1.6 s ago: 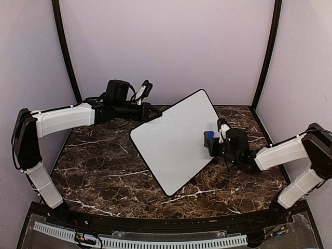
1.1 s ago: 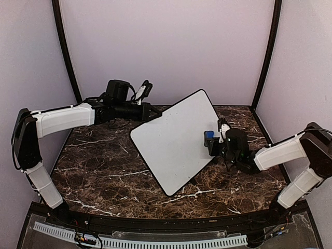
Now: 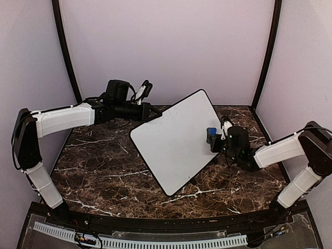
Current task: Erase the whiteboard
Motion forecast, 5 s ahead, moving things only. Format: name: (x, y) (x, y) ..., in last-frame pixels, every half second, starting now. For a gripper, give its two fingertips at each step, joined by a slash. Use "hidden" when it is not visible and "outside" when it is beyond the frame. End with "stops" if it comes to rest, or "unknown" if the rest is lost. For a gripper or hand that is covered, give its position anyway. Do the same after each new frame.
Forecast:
blue eraser: (211, 135) (211, 133) (211, 130) (216, 140) (214, 130) (218, 139) (218, 131) (219, 133) (221, 139) (220, 130) (222, 131)
robot's right gripper: (209, 136)/(213, 136) (211, 145)/(215, 145) (209, 131)/(214, 131) (215, 143)/(220, 143) (210, 126)/(214, 126) (216, 143)/(221, 143) (215, 130)/(220, 130) (218, 138)/(223, 139) (217, 137)/(222, 137) (217, 130)/(221, 131) (220, 140)/(225, 141)

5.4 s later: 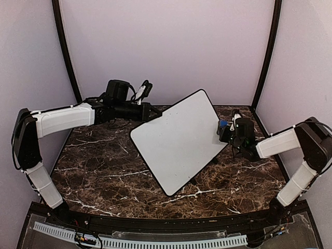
blue eraser: (222, 127) (226, 143) (223, 131) (230, 137) (236, 138) (234, 137) hidden hidden hidden hidden hidden
robot's right gripper: (219, 128)/(223, 129) (224, 143)/(228, 143) (219, 127)/(223, 127) (228, 137)/(233, 138) (233, 140)/(243, 143) (231, 136)/(243, 142) (235, 136)/(247, 142) (230, 136)/(243, 142) (220, 130)/(233, 136) (220, 131)/(232, 134) (212, 144)/(224, 143)

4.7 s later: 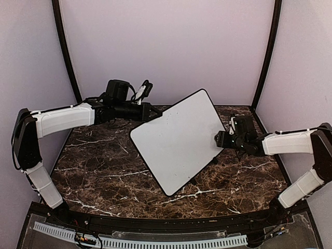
black-framed whiteboard: (179, 140) (179, 141) (180, 142) (180, 143) (180, 143) (179, 143) (179, 143) (172, 140) (169, 135) (170, 126) (164, 119)
robot's left gripper: (161, 115)/(162, 115) (160, 115)/(162, 115) (161, 119)/(163, 119) (159, 118)/(164, 119) (154, 118)/(164, 119) (152, 118)/(163, 120) (149, 116)/(160, 118) (144, 110)/(155, 111) (127, 105)/(142, 104) (107, 100)/(124, 96) (104, 100)/(122, 95)
robot's right gripper: (216, 137)/(227, 138) (210, 150)/(221, 149) (211, 160)/(222, 158) (211, 159)/(222, 156) (211, 158)/(221, 155) (214, 160)/(222, 157) (212, 161)/(220, 159) (208, 161)/(211, 159) (200, 166)/(202, 165) (190, 162)/(192, 162) (182, 154)/(183, 154)

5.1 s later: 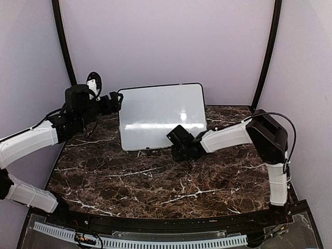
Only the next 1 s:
robot's right gripper: (178, 152)/(180, 152) (173, 148)/(175, 148) (169, 152)/(184, 150)

